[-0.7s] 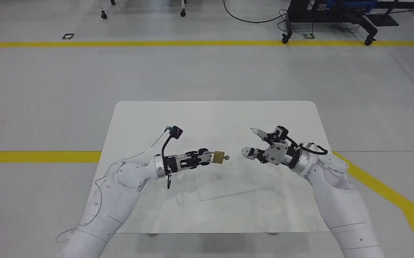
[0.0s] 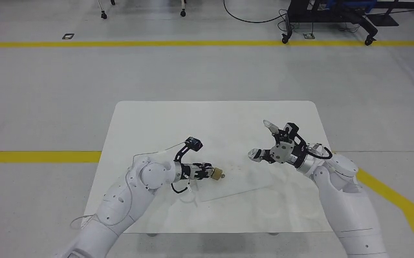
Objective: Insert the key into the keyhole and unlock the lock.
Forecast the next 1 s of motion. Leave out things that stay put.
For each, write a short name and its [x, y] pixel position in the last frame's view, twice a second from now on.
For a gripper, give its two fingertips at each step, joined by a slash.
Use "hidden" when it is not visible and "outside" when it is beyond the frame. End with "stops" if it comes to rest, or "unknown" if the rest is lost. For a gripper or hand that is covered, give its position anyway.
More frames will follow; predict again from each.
robot's left gripper: [213, 170]/[214, 171] [185, 138]/[201, 143] [143, 122]/[161, 128]

